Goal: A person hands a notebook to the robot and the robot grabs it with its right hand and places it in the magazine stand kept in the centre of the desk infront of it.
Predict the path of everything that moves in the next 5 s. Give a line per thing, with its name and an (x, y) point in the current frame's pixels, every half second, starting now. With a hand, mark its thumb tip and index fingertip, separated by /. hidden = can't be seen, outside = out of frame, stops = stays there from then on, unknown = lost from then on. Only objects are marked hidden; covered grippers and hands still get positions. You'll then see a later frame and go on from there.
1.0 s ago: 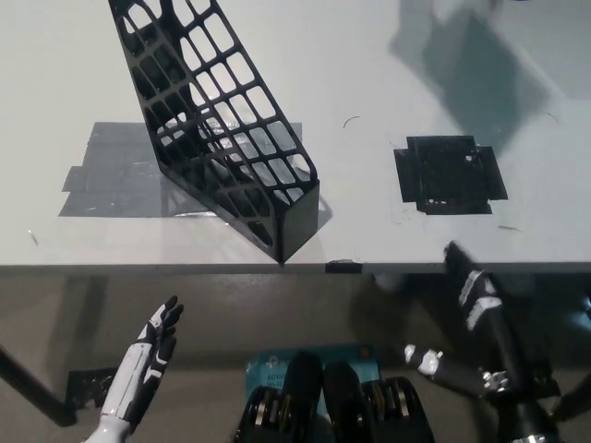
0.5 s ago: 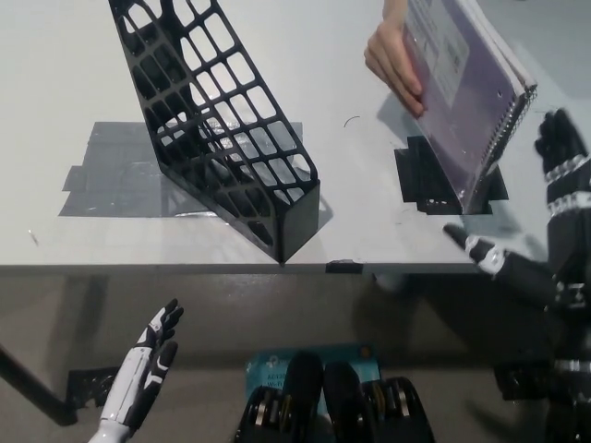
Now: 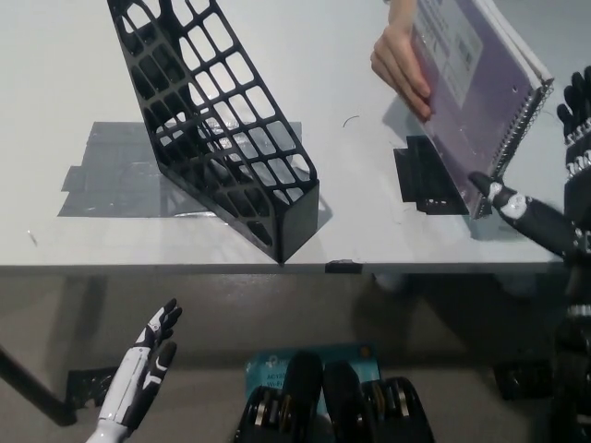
purple spiral notebook: (476, 83) (490, 83) (443, 79) (433, 78) (444, 45) (440, 0) (388, 3) (343, 10) (318, 3) (292, 0) (265, 9)
left robot hand: (173, 342)/(175, 299) (175, 348)/(177, 304) (175, 348)/(177, 304) (175, 344)/(176, 301) (175, 342)/(177, 298) (175, 340)/(177, 296) (175, 339)/(177, 296) (175, 338)/(177, 295) (176, 337)/(178, 293) (176, 333)/(178, 289) (175, 327)/(178, 283)
right robot hand: (469, 175)/(589, 67) (429, 126)/(526, 66) (406, 105)/(484, 59) (409, 94)/(481, 48) (449, 49)/(516, 19) (468, 1)/(531, 0) (408, 2)/(479, 0) (345, 8)/(419, 0) (317, 3)/(392, 0) (290, 0)/(367, 0) (259, 6)/(333, 0)
human hand: (440, 63)/(430, 96) (445, 62)/(437, 95) (394, 63)/(386, 97) (365, 70)/(345, 103) (332, 78)/(295, 107) outside outside outside outside outside outside

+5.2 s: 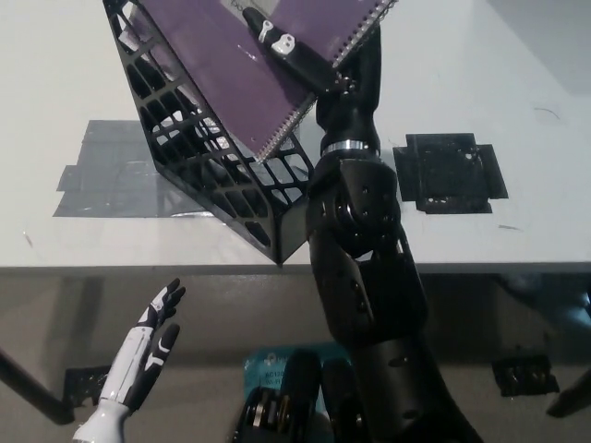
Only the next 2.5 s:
purple spiral notebook: (255, 15) (239, 64) (222, 118) stops
left robot hand: (175, 325)/(178, 280) (174, 323)/(176, 278) (173, 322)/(175, 276) (173, 322)/(175, 276) (175, 327)/(177, 281) (179, 337)/(180, 294)
right robot hand: (246, 10)/(319, 0) (230, 38)/(305, 0) (216, 42)/(319, 0) (223, 4)/(365, 0) (380, 26)/(549, 0) (406, 295)/(503, 199)

